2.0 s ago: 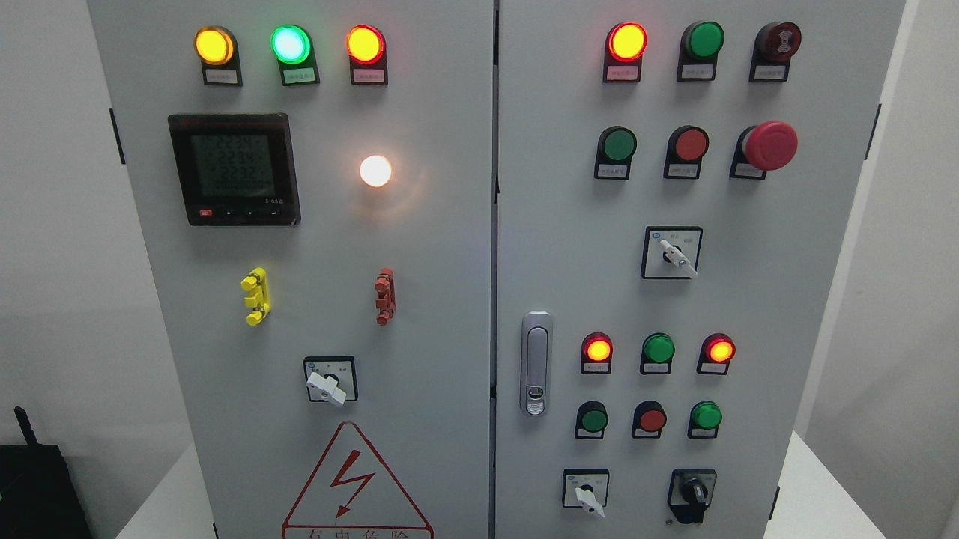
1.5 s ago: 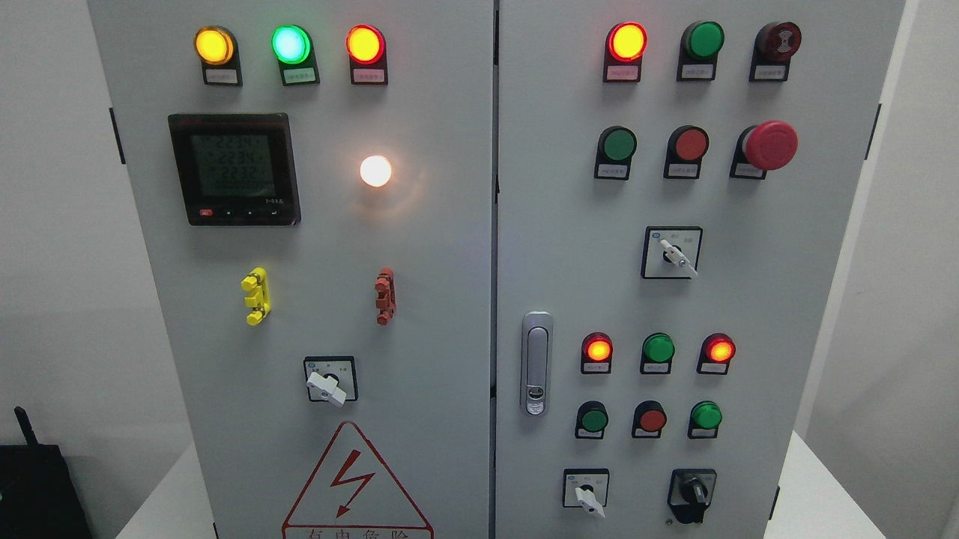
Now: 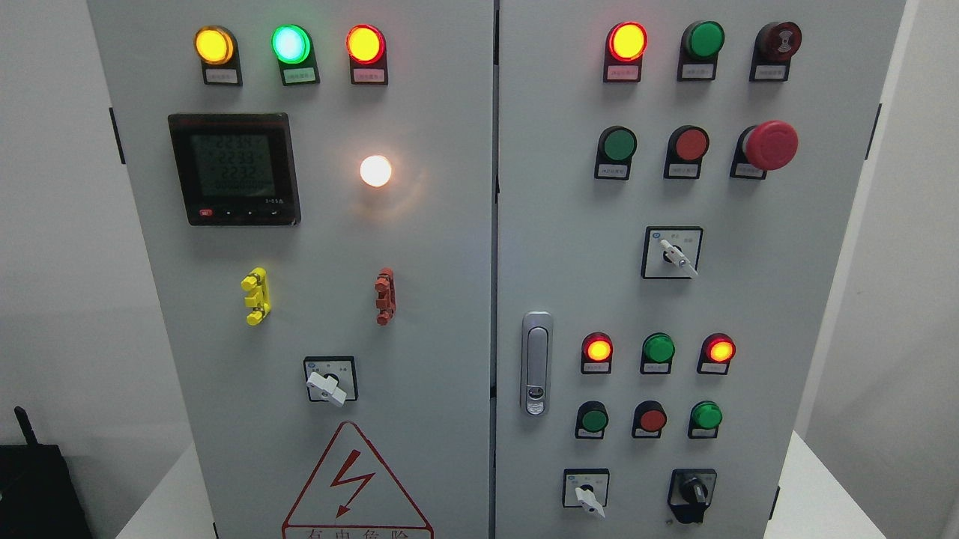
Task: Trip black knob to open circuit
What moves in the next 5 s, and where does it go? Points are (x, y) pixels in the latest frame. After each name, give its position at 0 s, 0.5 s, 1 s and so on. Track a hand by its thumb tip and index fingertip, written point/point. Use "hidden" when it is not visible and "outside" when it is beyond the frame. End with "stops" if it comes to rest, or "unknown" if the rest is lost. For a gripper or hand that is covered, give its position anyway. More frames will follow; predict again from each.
right robot hand: outside (716, 538)/(721, 523) (716, 538)/(722, 518) (709, 538)/(713, 517) (705, 538)/(708, 517) (704, 538)/(707, 517) (704, 538)/(707, 515) (703, 538)/(706, 515) (700, 538)/(702, 516) stops

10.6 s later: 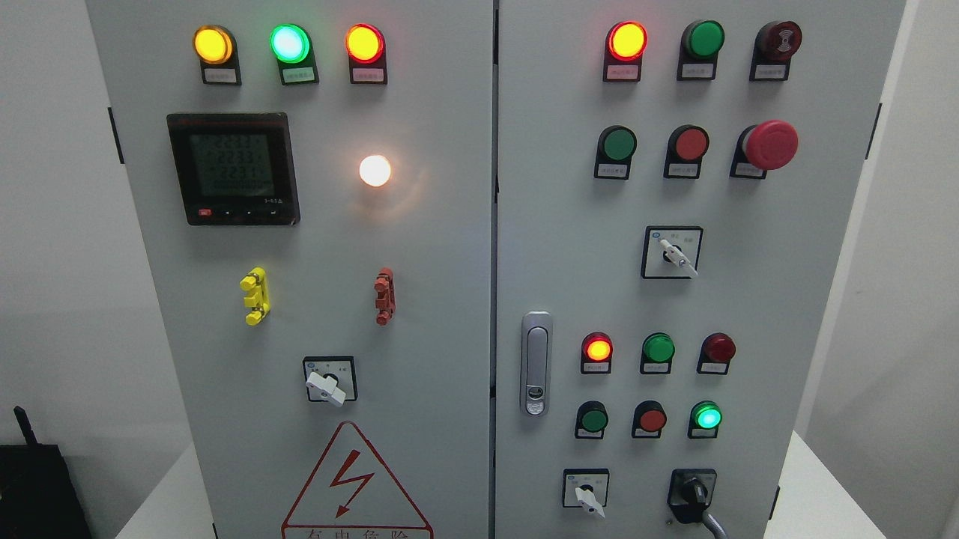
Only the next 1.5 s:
right robot hand: (703, 538)/(706, 517) (708, 538)/(710, 516) (713, 538)/(715, 522) (718, 538)/(721, 536)

